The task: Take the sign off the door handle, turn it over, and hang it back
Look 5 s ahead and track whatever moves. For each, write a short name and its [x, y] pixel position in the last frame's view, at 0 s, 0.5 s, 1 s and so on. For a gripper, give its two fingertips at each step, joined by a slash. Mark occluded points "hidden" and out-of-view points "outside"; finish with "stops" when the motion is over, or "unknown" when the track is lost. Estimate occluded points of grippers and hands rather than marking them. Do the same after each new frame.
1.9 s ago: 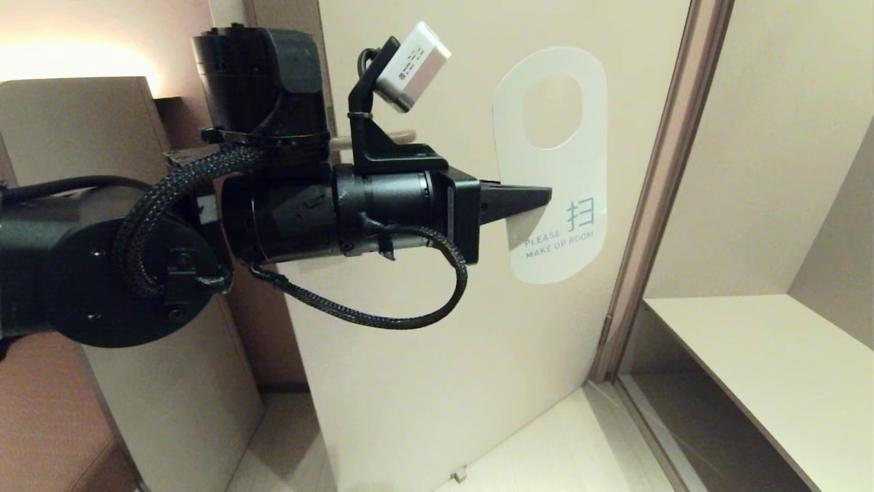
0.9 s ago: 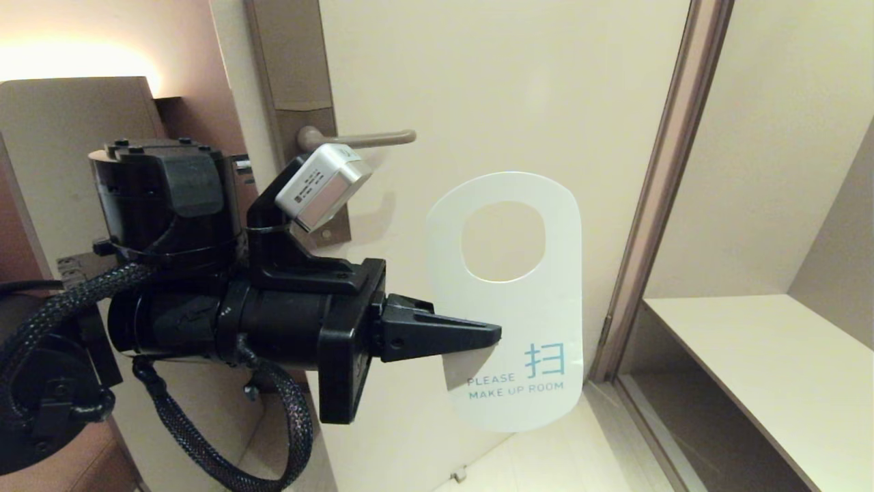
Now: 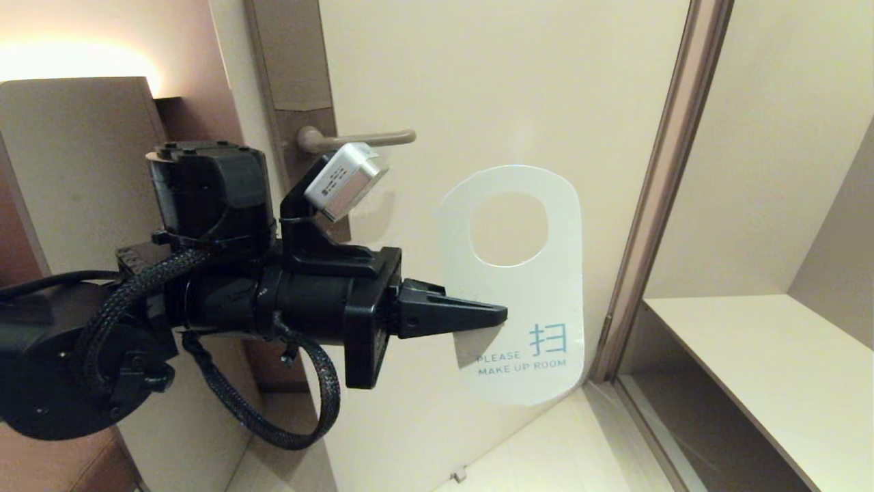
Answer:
double-sided door hanger sign: [512, 284] [534, 297] [543, 305] [550, 313] [551, 309] [559, 311] [563, 316] [566, 309] [570, 297] [573, 285] [578, 286]
robot's left gripper: [499, 314]/[499, 316] [518, 323]/[519, 324] [534, 332]/[534, 333] [535, 334]/[535, 335] [535, 331]/[536, 332] [540, 333]/[541, 335] [545, 339]/[545, 341] [549, 331]/[549, 332] [550, 326]/[551, 327] [555, 309]/[556, 310] [559, 300]/[560, 301]
robot's right gripper: outside [821, 363]/[821, 361] [726, 387]/[725, 385] [683, 439]/[673, 405] [645, 447]/[632, 374] [607, 422]/[604, 347] [580, 420]/[578, 338] [573, 416]/[572, 332] [557, 408]/[559, 326] [548, 403]/[552, 325] [545, 381]/[549, 327]

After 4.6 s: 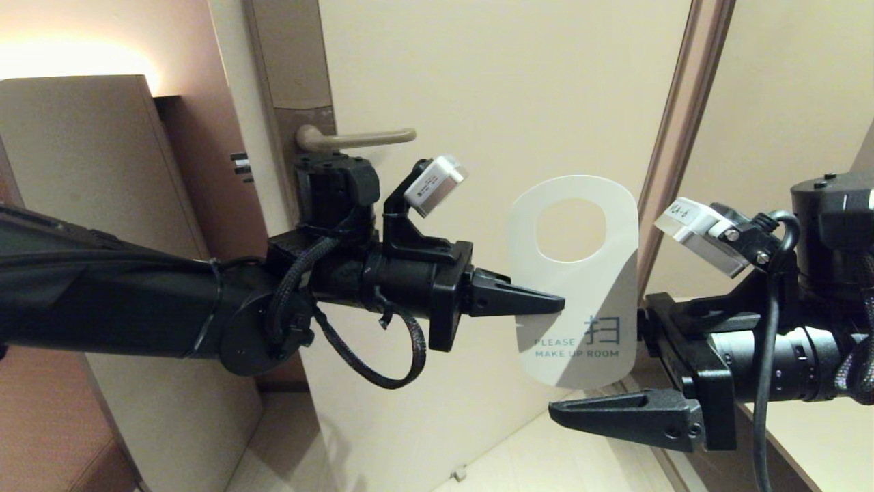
double-sided door hanger sign: [574, 283] [579, 286] [585, 289] [591, 293] [601, 299] [612, 295] [630, 290] [643, 286] [652, 282] [661, 279] [667, 275]
robot's left gripper: [557, 306]/[557, 307] [559, 302]/[559, 303] [561, 307]/[561, 309] [577, 320]/[578, 322] [566, 313]/[583, 353] [492, 312]/[512, 363] [377, 286]/[388, 329] [284, 293]/[291, 328] [213, 313]/[216, 316] [138, 357]/[139, 358] [71, 417]/[74, 417]
robot's right gripper: [547, 403]/[552, 326] [546, 375]/[549, 331] [549, 353]/[549, 351] [555, 357]/[555, 355] [566, 365]/[566, 363] [575, 357]/[575, 355] [591, 341]/[591, 339] [607, 330]/[607, 329] [616, 327]/[617, 326] [619, 325]/[619, 323] [623, 321]/[624, 320]

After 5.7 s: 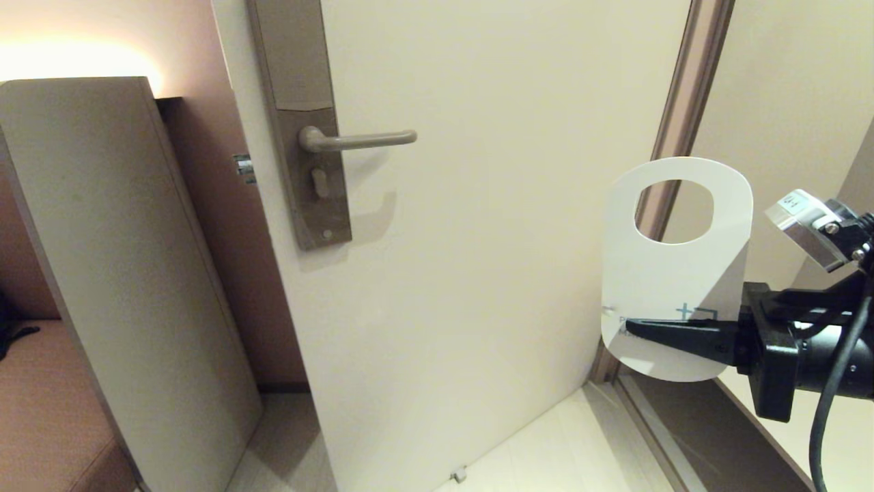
double-sided door hanger sign: [675, 269] [675, 273] [676, 277] [676, 277] [676, 277] [676, 277] [670, 273] [643, 241] [614, 189] [581, 158] [540, 160]
robot's right gripper: [629, 318]/[629, 317] [629, 319]/[629, 318] [631, 325]/[631, 324] [631, 323]/[632, 321] [632, 322]/[632, 321] [632, 324]/[632, 323] [628, 322]/[628, 321] [605, 287]/[606, 286] [579, 233]/[580, 232] [552, 190]/[553, 190] [522, 196]/[523, 196]

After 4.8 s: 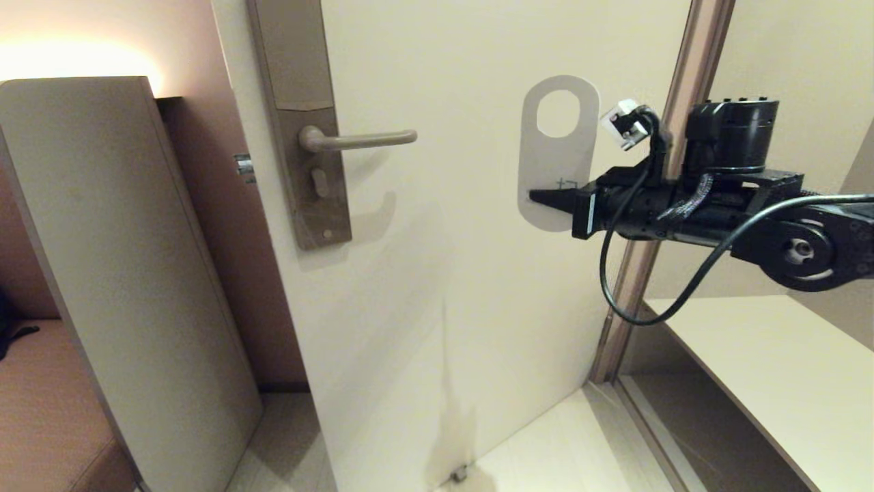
double-sided door hanger sign: [557, 154] [515, 167] [490, 167] [466, 167] [450, 173] [441, 176] [437, 169] [436, 159] [432, 155] [409, 167] [399, 175]
robot's right gripper: [533, 190]/[534, 189] [504, 198]/[505, 197] [482, 199]/[483, 198] [464, 195]/[465, 194] [449, 199]/[451, 198] [440, 201]/[442, 200] [436, 200]/[437, 199] [437, 188]/[438, 187] [425, 186]/[426, 185] [408, 196]/[409, 195] [407, 201]/[408, 200]

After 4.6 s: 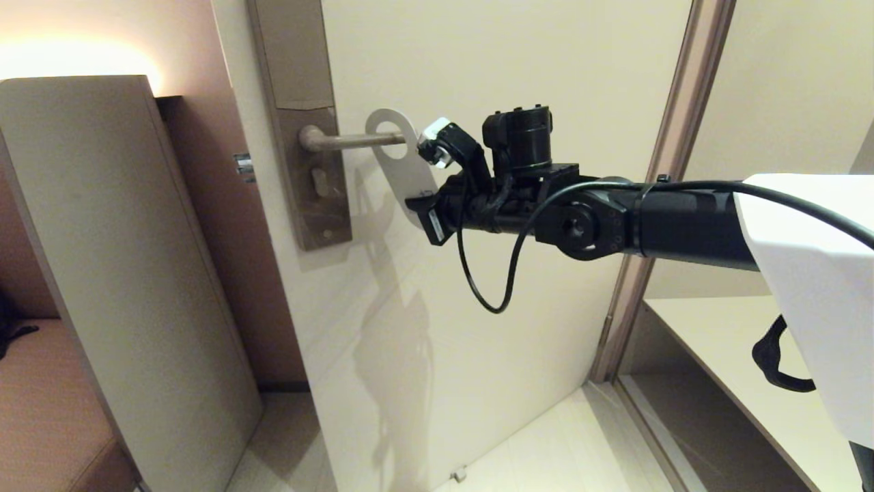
double-sided door hanger sign: [404, 169] [398, 176] [394, 181] [393, 182] [395, 184] stops
robot's right gripper: [408, 197]/[409, 196] [405, 203]/[407, 202] [393, 210]/[394, 209] [392, 216]/[393, 214] [395, 222]/[396, 221] [395, 230]/[401, 224] [387, 243]/[418, 214] [416, 270]/[453, 231] [459, 236]/[503, 198] [463, 214]/[491, 191] [426, 166]/[427, 165]

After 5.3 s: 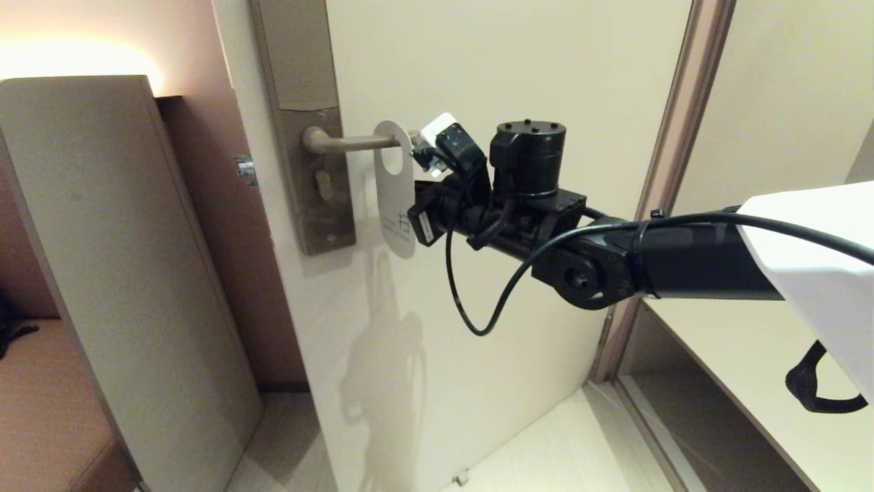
double-sided door hanger sign: [395, 190] [389, 191] [381, 193] [363, 196] [339, 200] [334, 197] [328, 194] stops
robot's right gripper: [405, 180]/[407, 180] [400, 189]/[401, 188] [384, 192]/[385, 191] [367, 196]/[368, 195] [343, 202]/[345, 201] [326, 211]/[328, 210] [313, 209]/[314, 209] [316, 220]/[318, 219] [335, 236]/[336, 235] [449, 249]/[450, 248] [671, 289]/[673, 288]

